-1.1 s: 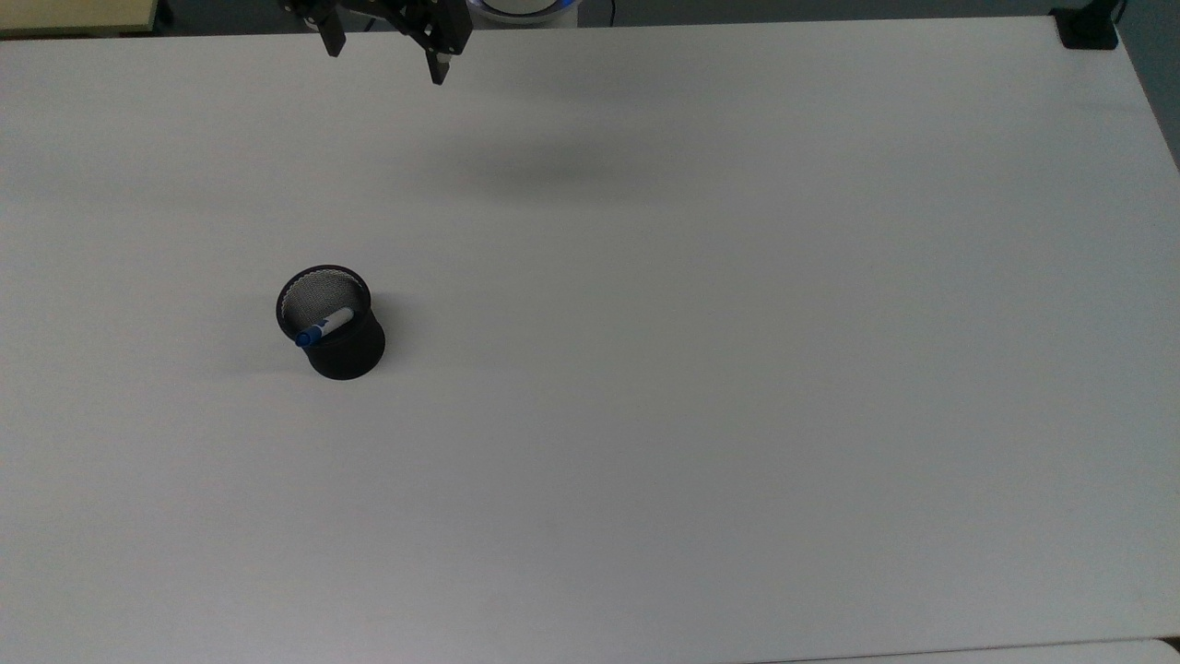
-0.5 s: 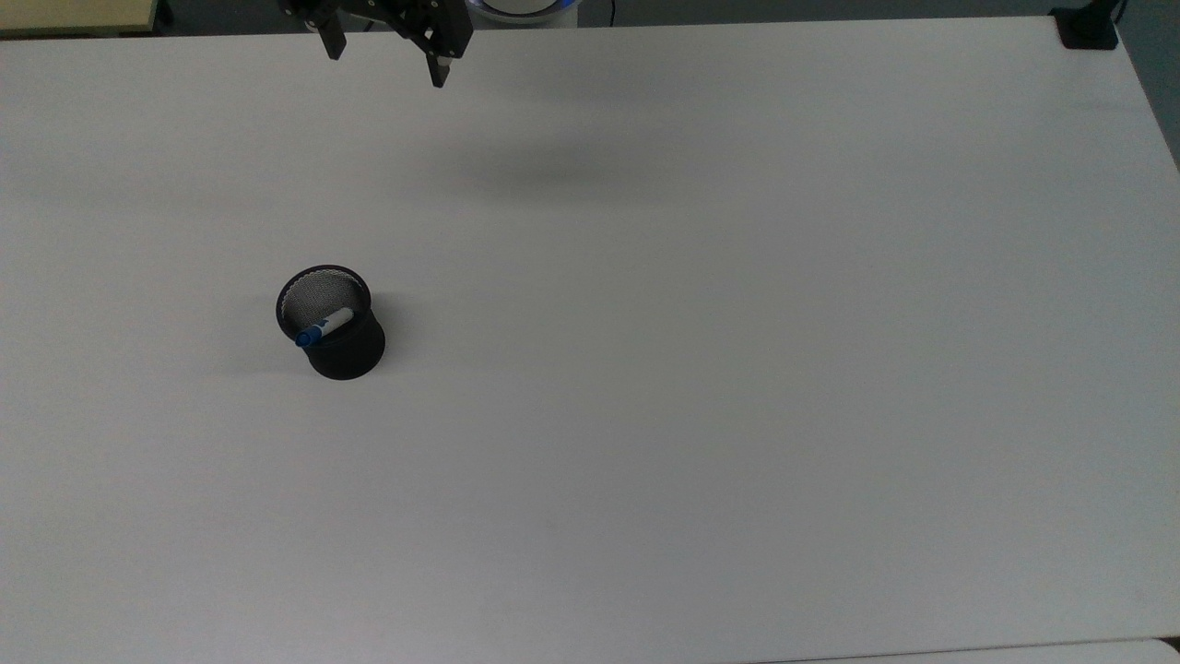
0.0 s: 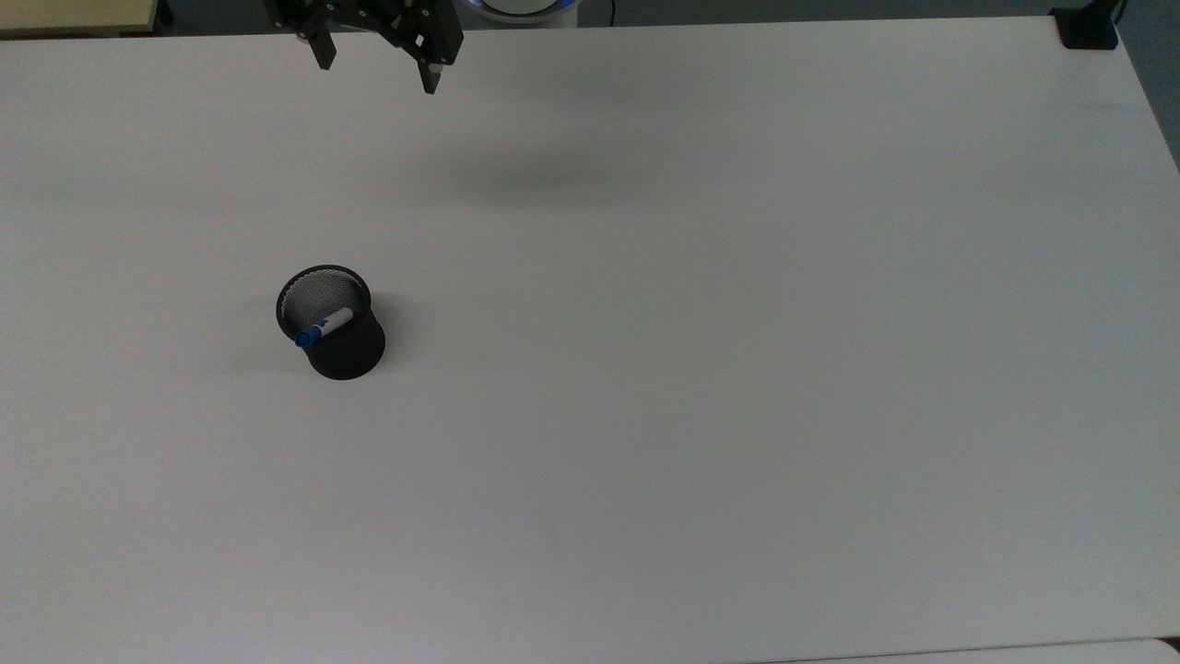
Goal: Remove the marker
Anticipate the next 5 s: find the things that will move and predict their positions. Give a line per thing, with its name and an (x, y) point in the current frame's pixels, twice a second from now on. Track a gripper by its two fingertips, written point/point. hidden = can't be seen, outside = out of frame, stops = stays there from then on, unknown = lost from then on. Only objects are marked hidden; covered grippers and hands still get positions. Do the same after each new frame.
blue and white marker: (324, 326) (324, 326) (324, 326) (324, 326) (324, 326) (324, 326) (323, 328) (316, 325) (294, 283) (473, 277) (564, 274)
gripper: (337, 67)/(430, 88) (325, 116)/(420, 136) (309, 225)/(404, 246) (287, 304)/(379, 328) (251, 305)/(337, 329) (261, 327)/(328, 345) (292, 343)/(322, 350) (294, 345)/(312, 349) (254, 289)/(275, 295) (464, 241)/(485, 243) (558, 264)/(575, 266)

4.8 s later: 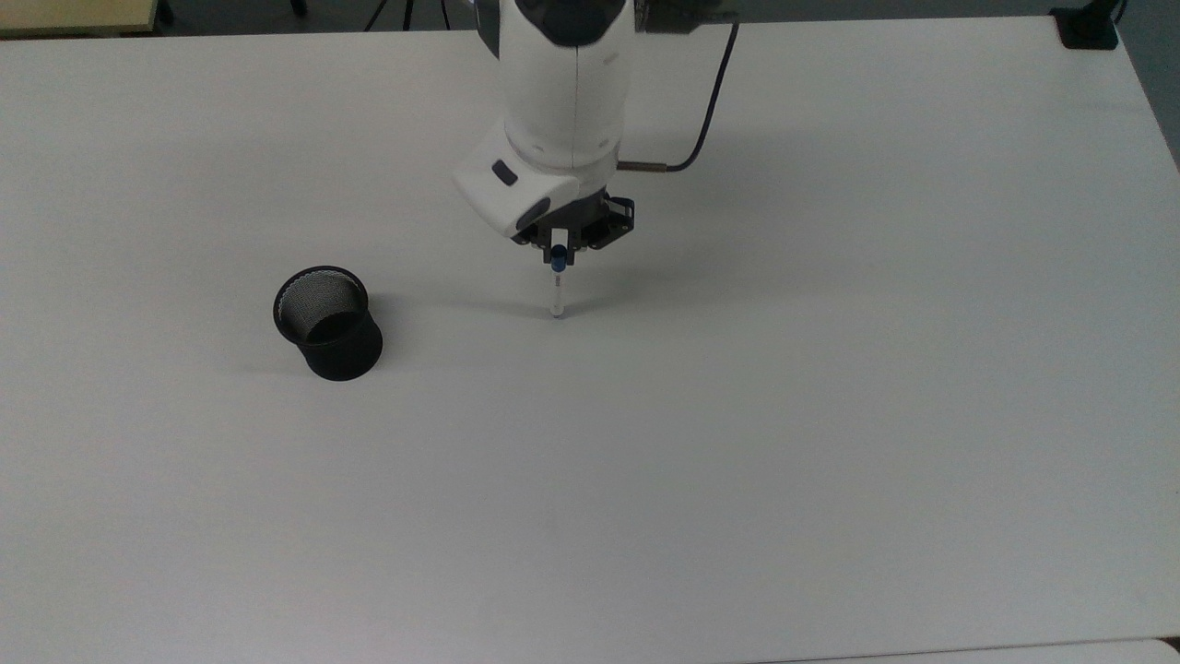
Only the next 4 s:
blue and white marker: (559, 284) (570, 264) (580, 221) hidden hidden (577, 245) stops
gripper: (550, 257)/(569, 258) (566, 247)/(583, 248) (582, 208)/(598, 209) (579, 190)/(595, 191) (569, 215)/(594, 216) (537, 281)/(585, 283) (487, 231)/(576, 247) (392, 112)/(486, 136) unknown

